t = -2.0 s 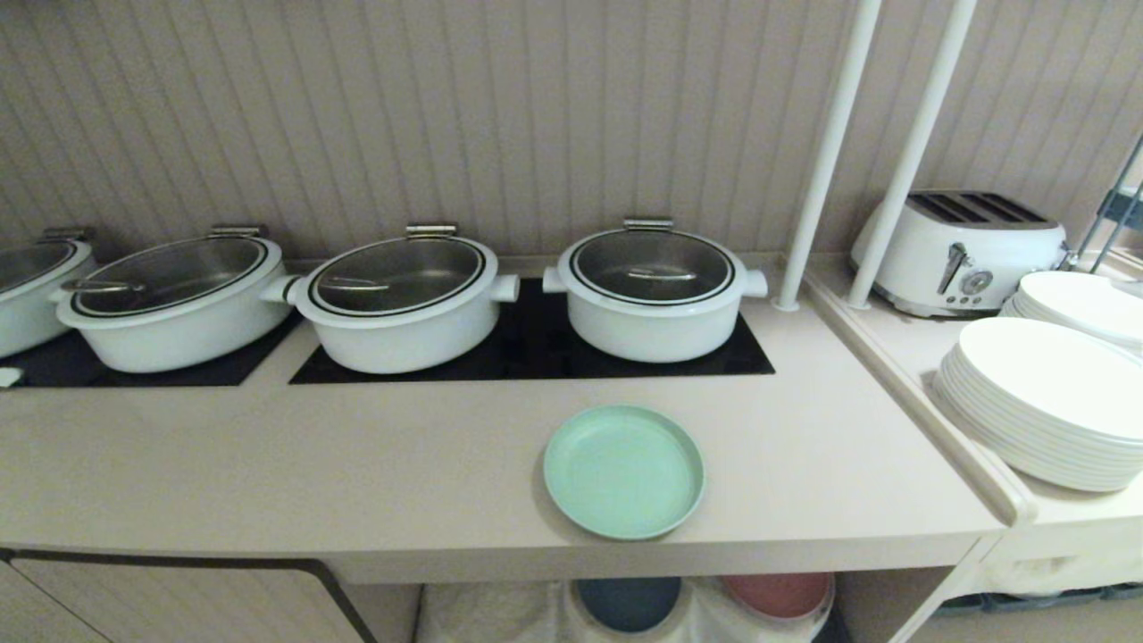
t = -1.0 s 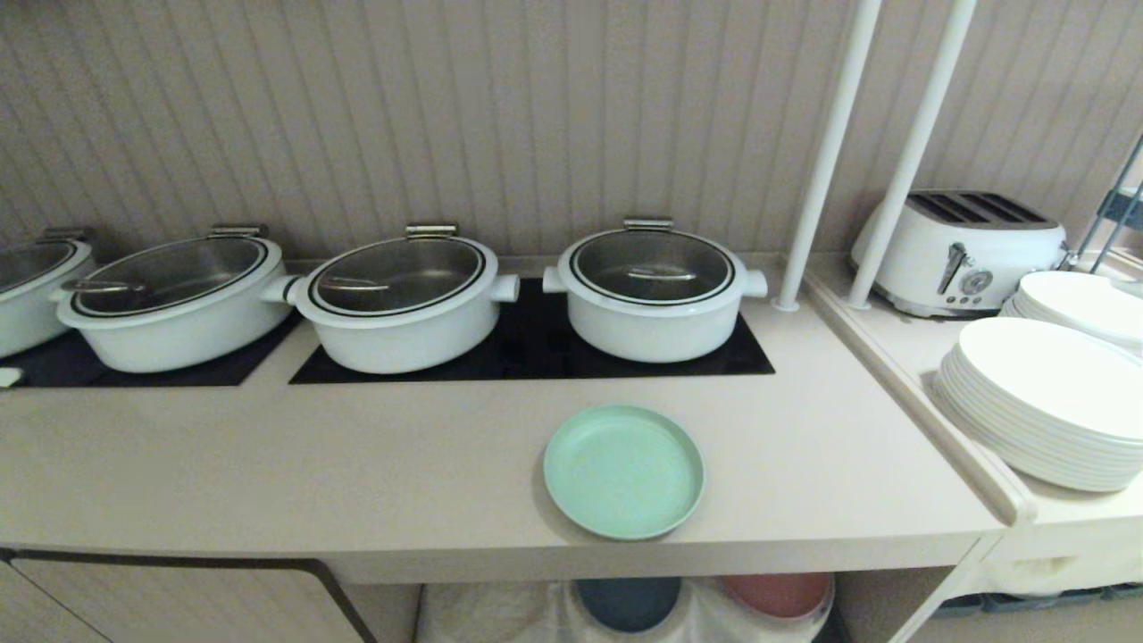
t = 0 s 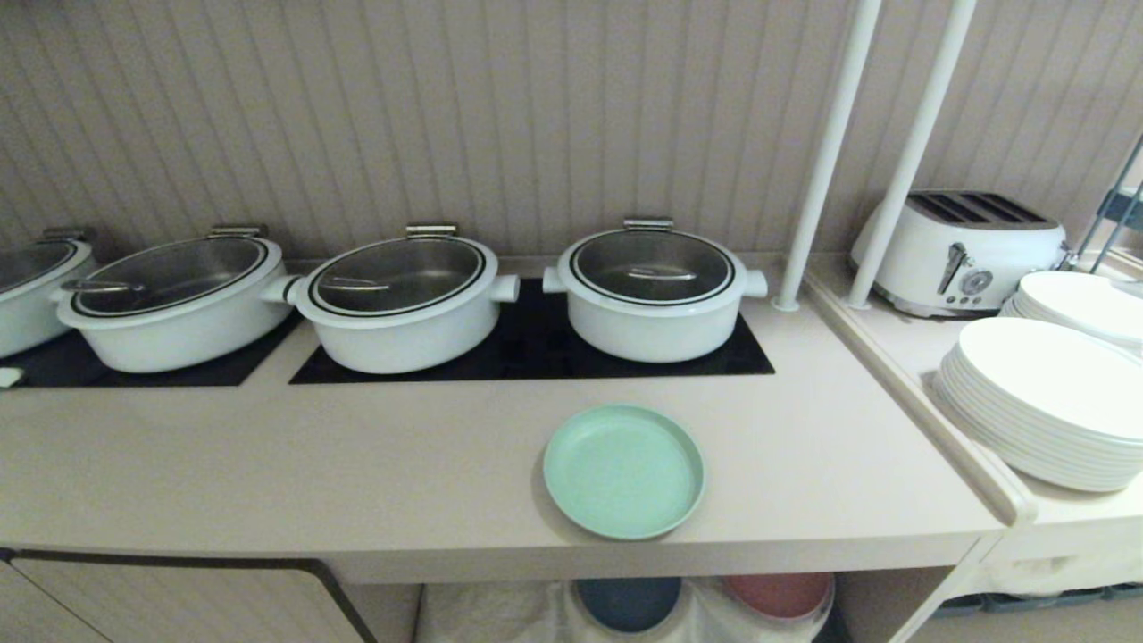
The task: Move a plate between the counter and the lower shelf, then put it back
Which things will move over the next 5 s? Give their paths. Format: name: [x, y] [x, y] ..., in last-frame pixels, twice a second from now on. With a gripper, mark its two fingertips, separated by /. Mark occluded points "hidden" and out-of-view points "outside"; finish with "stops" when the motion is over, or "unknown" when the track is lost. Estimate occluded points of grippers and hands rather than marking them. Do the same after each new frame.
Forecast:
robot's right gripper: outside outside outside [1057, 431]/[1060, 430] [1002, 459]/[1004, 457] [909, 477]/[912, 475] [768, 457]/[772, 456] [727, 471]/[731, 470] [697, 457]/[700, 457] [711, 452]/[714, 452] [711, 456]/[714, 456]

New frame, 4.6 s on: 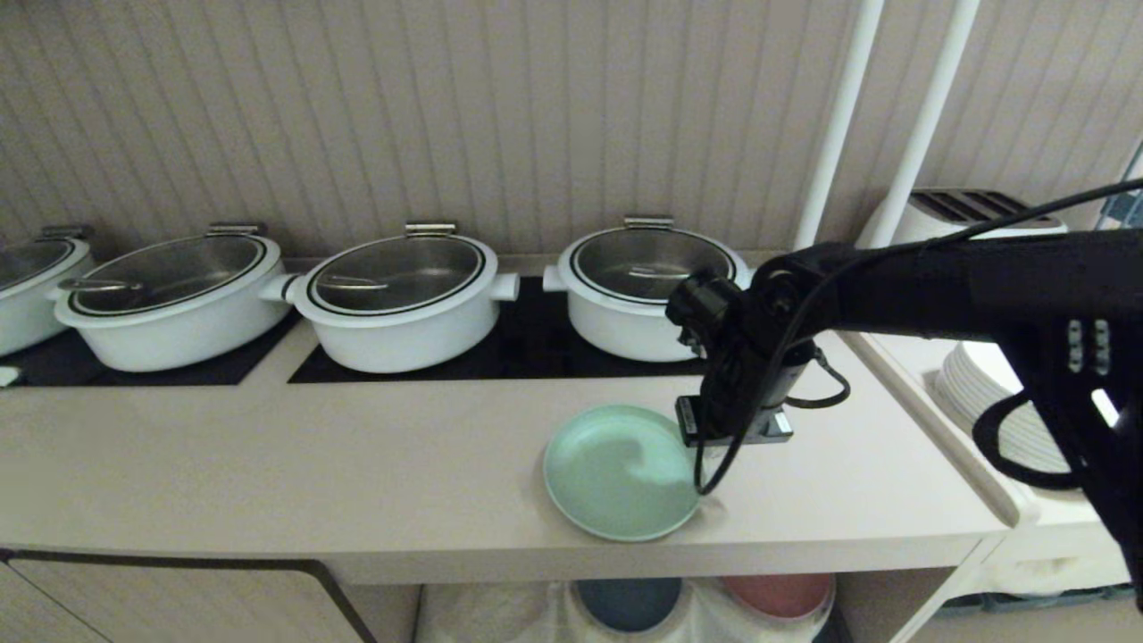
robot's right gripper: [712, 453]/[715, 453] [712, 456]/[715, 456] [706, 455]/[718, 455] [687, 456]/[740, 452] [679, 450]/[748, 445] [670, 447]/[743, 440] [661, 448]/[734, 442] [659, 453]/[733, 447] stops

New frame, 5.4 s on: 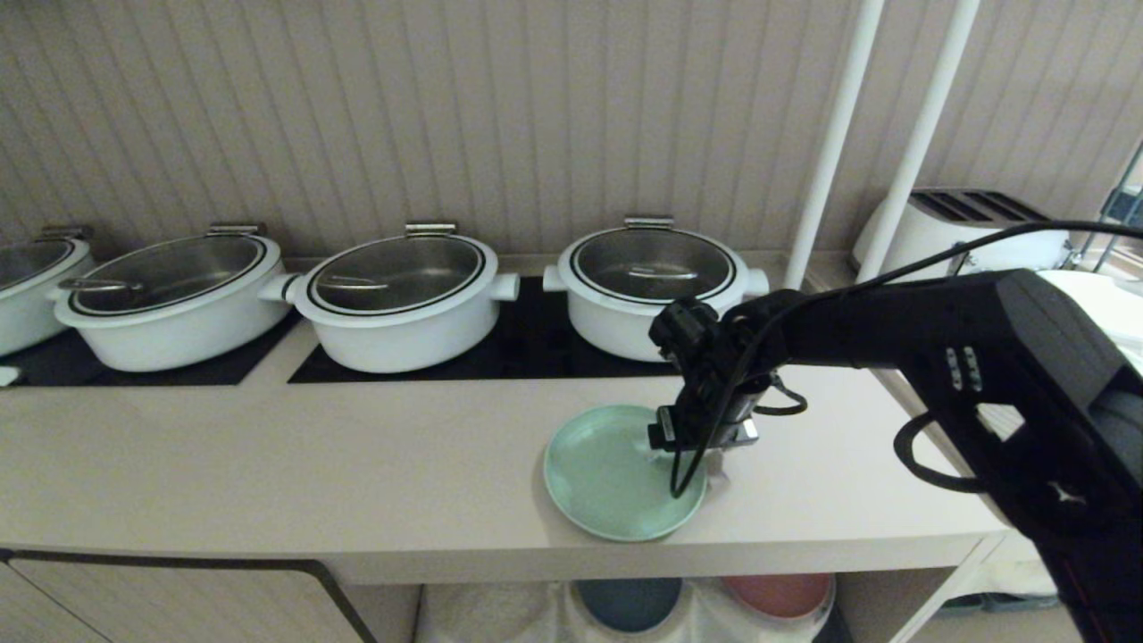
mint green plate: [623, 472] [623, 472] [623, 472] [615, 463] [618, 468] [630, 471] [660, 470] [679, 466] [679, 460] [693, 445] [725, 463]
robot's right gripper: [653, 455]/[726, 447] [653, 456]/[726, 448] [676, 457]/[700, 454] [685, 456]/[692, 455] [690, 457]/[696, 456] [704, 450]/[709, 450] [735, 441]/[740, 441] [756, 441]/[761, 441] [757, 438]/[762, 439] [771, 427]/[776, 427] [806, 431]/[811, 432]

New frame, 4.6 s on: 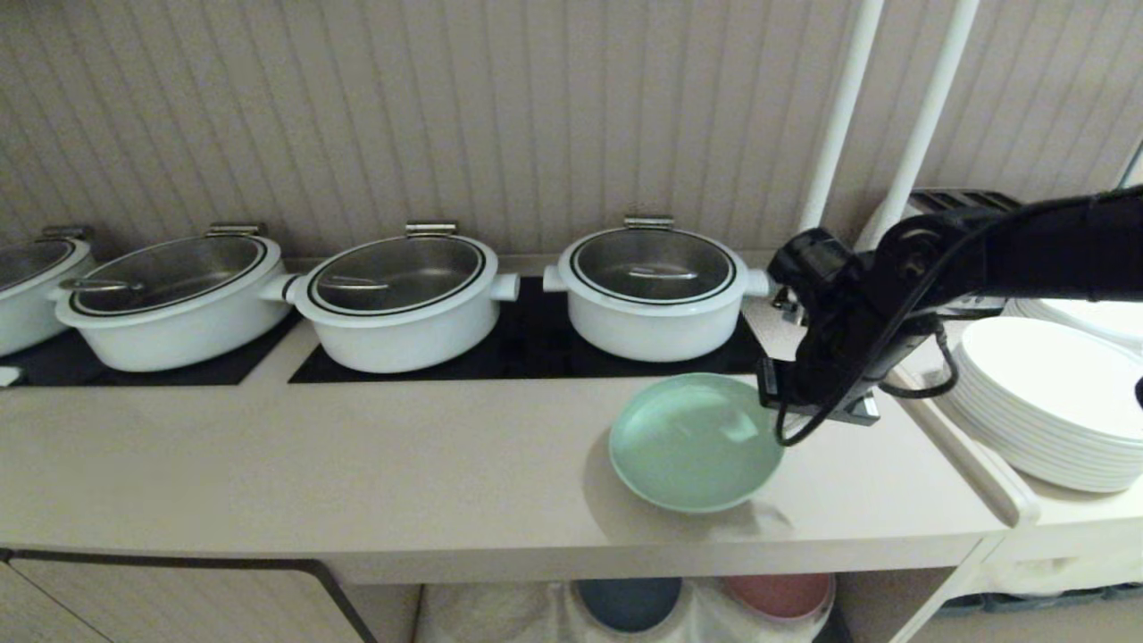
mint green plate: [697, 441] [733, 468] [769, 495] [813, 544] [851, 583] [883, 618] [883, 632] stops
robot's right gripper: [778, 427]/[783, 428] [814, 435]/[819, 437] [863, 477]/[869, 478] [935, 545]/[942, 547] [1002, 616]/[1009, 618] outside outside outside outside stops

